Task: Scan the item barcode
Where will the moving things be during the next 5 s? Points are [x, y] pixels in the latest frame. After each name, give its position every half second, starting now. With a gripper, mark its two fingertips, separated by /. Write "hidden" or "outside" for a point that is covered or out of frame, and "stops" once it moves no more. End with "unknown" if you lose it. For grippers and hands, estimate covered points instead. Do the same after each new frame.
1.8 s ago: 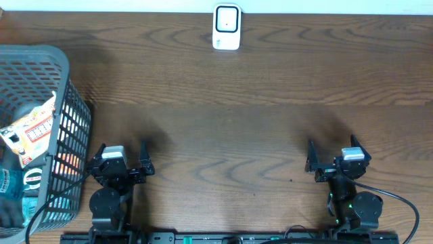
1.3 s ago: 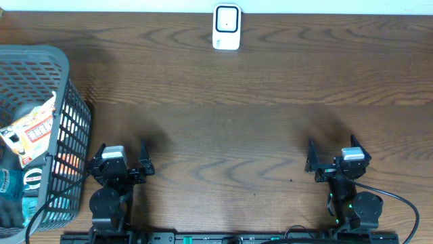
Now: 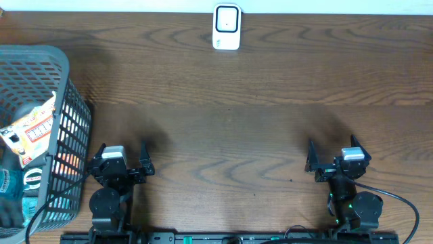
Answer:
robot's left gripper: [106, 145]/[142, 141] [103, 137]/[141, 135] [71, 110]/[118, 104] [14, 115]/[61, 87] outside outside outside [4, 196]/outside [7, 189]/outside [6, 197]/outside outside

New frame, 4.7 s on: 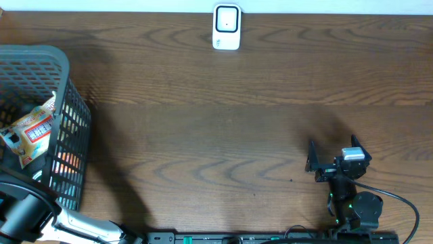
blue mouthwash bottle: [3, 189] [5, 186] hidden hidden hidden [175, 110] [187, 111] stops
robot's left gripper: [6, 197]/outside outside outside [106, 55]/[110, 40] [155, 101]/[166, 92] [170, 108]/[180, 101] [185, 110]/[195, 105] [177, 115]/[200, 104] [133, 88]/[164, 65] outside [46, 142]/[25, 116]

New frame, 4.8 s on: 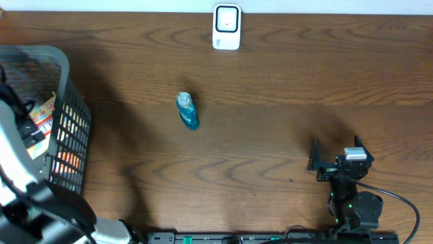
yellow and white snack bag: [31, 131] hidden hidden [28, 104] [20, 62] [181, 35] [227, 99] [227, 110] [227, 117] stops
robot's left gripper: [31, 143]/[10, 112] [56, 142]/[36, 119] [53, 136]/[48, 131] [32, 129]/[31, 127] [1, 65]/outside [183, 37]/[184, 36] [218, 102]/[220, 101] [215, 124]/[240, 117] [170, 63]/[209, 49] outside/[21, 61] [5, 168]/[6, 127]

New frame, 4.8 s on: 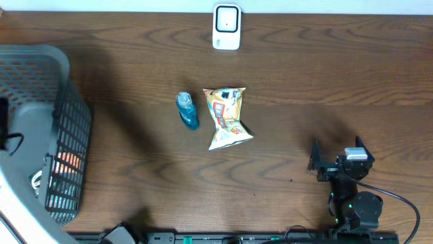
small orange packet: [66, 164] [66, 164] [66, 164] [55, 152] [50, 100] [73, 34] hidden hidden [254, 120] stops
robot's left gripper: outside [37, 168]/[41, 134] [66, 175]/[69, 145] [72, 171]/[73, 156] outside [128, 49]/[140, 35] [246, 94]/[263, 92] [243, 121]/[272, 121] [171, 46]/[214, 38] [1, 145]/[12, 98] [23, 179]/[4, 146]

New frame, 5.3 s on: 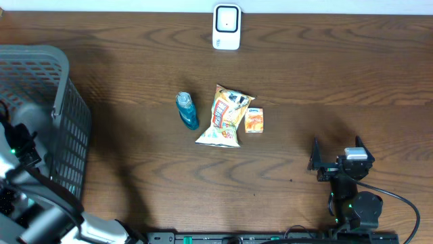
robot's left gripper: [41, 179]/[28, 151] [57, 186]/[46, 161] [48, 189]/[38, 163] [44, 185]/[38, 165] [4, 155]/outside [54, 90]/[54, 62] [214, 95]/[236, 86] [240, 144]/[261, 147] [231, 144]/[262, 150] [95, 65]/[138, 44] outside

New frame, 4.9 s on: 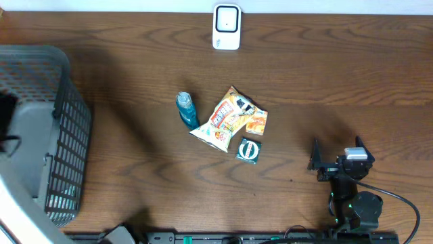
light teal wipes pack: [52, 201] [52, 201] hidden hidden hidden [41, 111] [180, 38] [248, 87] [292, 131] stops
robot's left gripper: outside [22, 193]/[32, 161] [54, 211]/[60, 184] [63, 217]/[65, 211] [37, 199]/[37, 196] [28, 98]/[28, 95] [199, 53]/[201, 53] [272, 107]/[275, 107] [267, 126]/[293, 132] [219, 63]/[256, 70] [38, 11]/[105, 8]

